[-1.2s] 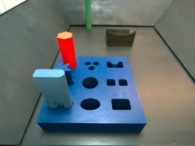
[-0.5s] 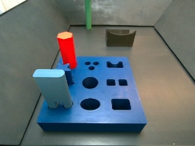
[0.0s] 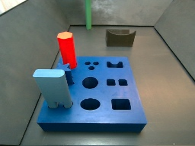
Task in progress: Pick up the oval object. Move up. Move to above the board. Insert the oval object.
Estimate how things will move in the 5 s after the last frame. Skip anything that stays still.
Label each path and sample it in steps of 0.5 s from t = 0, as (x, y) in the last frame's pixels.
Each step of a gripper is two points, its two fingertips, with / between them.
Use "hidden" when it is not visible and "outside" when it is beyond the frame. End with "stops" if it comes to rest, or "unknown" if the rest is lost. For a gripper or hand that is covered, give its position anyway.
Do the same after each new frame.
green oval peg: (88, 14) (88, 14) (88, 14) (87, 14) (87, 12) (87, 11) (87, 6) (87, 2) (88, 2) (89, 3) (91, 5)
gripper: outside (96, 3)/(81, 2) (92, 6)/(86, 6) (92, 6)/(85, 5) (91, 6)/(85, 5) (91, 1)/(84, 0) outside outside outside outside outside

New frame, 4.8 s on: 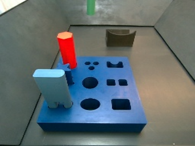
green oval peg: (91, 4) (92, 6) (95, 9) (98, 13) (98, 21) (96, 31) (94, 39) (92, 52) (91, 72) (91, 85) (91, 93)
blue board with shaped holes: (93, 91) (93, 91) (93, 91) (93, 91) (93, 91) (93, 91) (93, 91) (93, 91) (93, 91) (92, 93) (92, 95)
light blue two-pronged peg: (54, 89) (54, 89) (54, 89) (54, 89) (54, 89) (54, 89) (54, 89) (54, 89) (54, 89) (53, 90) (52, 92)
gripper: outside outside outside outside outside (107, 10)/(91, 5) (103, 21)/(90, 14) (95, 33)/(90, 23) (95, 56)/(95, 44) (92, 73)/(92, 60) (99, 85)/(99, 71)

